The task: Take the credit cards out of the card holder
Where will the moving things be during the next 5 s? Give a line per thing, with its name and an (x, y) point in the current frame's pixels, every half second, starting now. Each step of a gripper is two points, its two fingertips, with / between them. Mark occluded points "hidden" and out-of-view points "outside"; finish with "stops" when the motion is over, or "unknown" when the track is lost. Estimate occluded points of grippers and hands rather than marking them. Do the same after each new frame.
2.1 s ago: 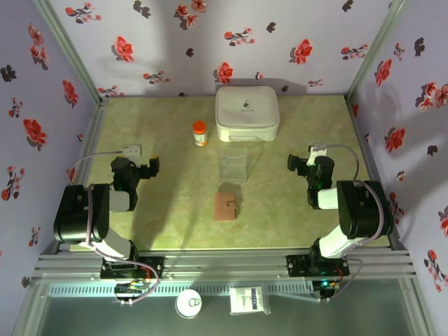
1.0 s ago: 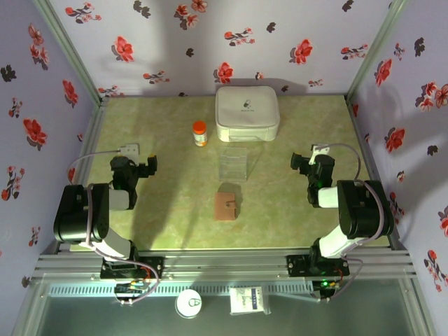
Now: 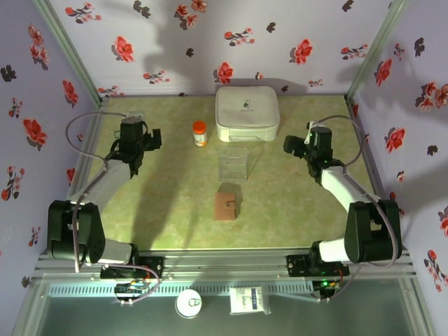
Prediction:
robot's left gripper: (127, 134)/(153, 132) (164, 152)/(188, 148) (194, 174)/(214, 170) (201, 187)/(215, 183) (209, 193)/(218, 189) (208, 194)/(212, 192) (211, 198)/(211, 198) stops
robot's right gripper: (290, 140)/(311, 144) (263, 161)/(280, 165) (246, 178)/(260, 182) (234, 190)/(245, 193) (232, 195)/(242, 193) (230, 202)/(239, 201) (228, 201)/(234, 202) (225, 203)/(232, 204) (224, 204)/(231, 204) stops

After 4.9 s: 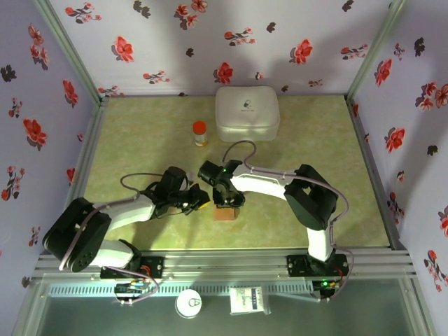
brown leather card holder: (225, 206) (225, 206) (224, 206) (224, 207) (224, 207) (224, 207) (224, 207) (227, 204) (231, 202) (231, 198) (226, 197)
robot's left gripper: (210, 201)/(210, 201) (215, 204)/(215, 204) (216, 206)/(216, 206) (216, 206)/(216, 206) (217, 203)/(217, 203) (217, 195)/(217, 195) (216, 192)/(216, 192) (216, 187)/(216, 187) (213, 185)/(213, 185) (213, 184)/(213, 184) (204, 184)/(204, 184)
robot's right gripper: (224, 206)/(230, 206) (227, 206)/(228, 206) (226, 206)/(229, 206) (233, 205)/(235, 205) (239, 206)/(245, 206) (237, 204)/(242, 204) (237, 205)/(240, 206) (241, 202)/(242, 202) (243, 199)/(244, 199) (243, 192)/(244, 192) (227, 187)/(228, 187)

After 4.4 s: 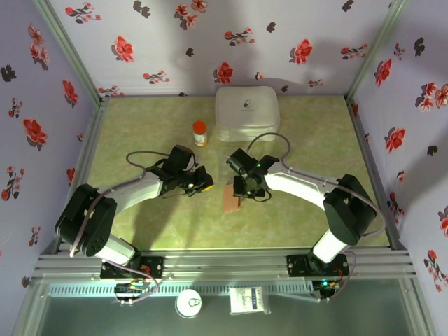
brown leather card holder: (232, 198) (227, 197) (223, 196) (220, 196) (226, 199) (230, 200) (230, 198) (230, 196) (230, 195) (230, 195) (226, 197)
robot's left gripper: (213, 184)/(213, 184) (206, 184)/(206, 184) (203, 184)/(203, 184) (203, 186)/(203, 186) (206, 193)/(206, 193) (208, 194)/(208, 194) (208, 195)/(208, 195) (209, 191)/(209, 191) (211, 188)/(211, 188) (212, 192)/(212, 192) (208, 200)/(208, 200)
robot's right gripper: (243, 193)/(244, 193) (230, 187)/(231, 187) (224, 186)/(225, 186) (225, 186)/(226, 186) (246, 192)/(248, 192) (254, 198)/(256, 198) (251, 195)/(252, 196) (251, 194)/(252, 194) (254, 195)/(255, 196) (254, 196)/(254, 196) (249, 197)/(250, 197)

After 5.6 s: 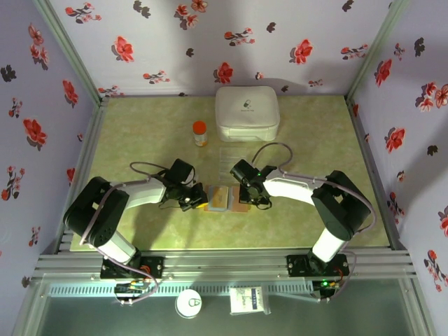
robot's right gripper: (251, 199)/(252, 199) (252, 199)/(253, 199) (253, 199)/(259, 199) (259, 200)/(267, 201) (261, 200)/(270, 201) (262, 200)/(271, 201) (257, 191)/(267, 192) (233, 191)/(244, 193) (224, 194)/(235, 196) (218, 195)/(228, 197) (217, 195)/(224, 197)

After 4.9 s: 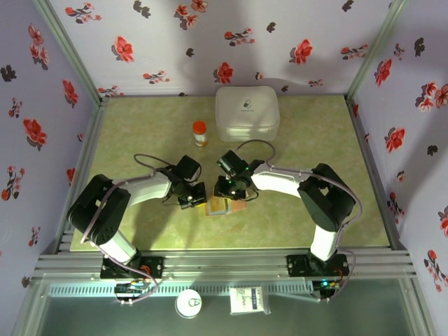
robot's left gripper: (205, 203)/(205, 203) (205, 198)/(205, 198) (209, 190)/(209, 190) (214, 192)/(214, 192) (214, 193)/(214, 193) (213, 194)/(213, 194) (214, 195)/(214, 195) (214, 197)/(214, 197) stops
robot's right gripper: (218, 195)/(224, 196) (219, 194)/(228, 196) (238, 192)/(248, 194) (245, 198)/(258, 200) (245, 200)/(259, 201) (244, 197)/(258, 197) (237, 193)/(250, 194) (223, 189)/(232, 191) (224, 193)/(228, 194) stops

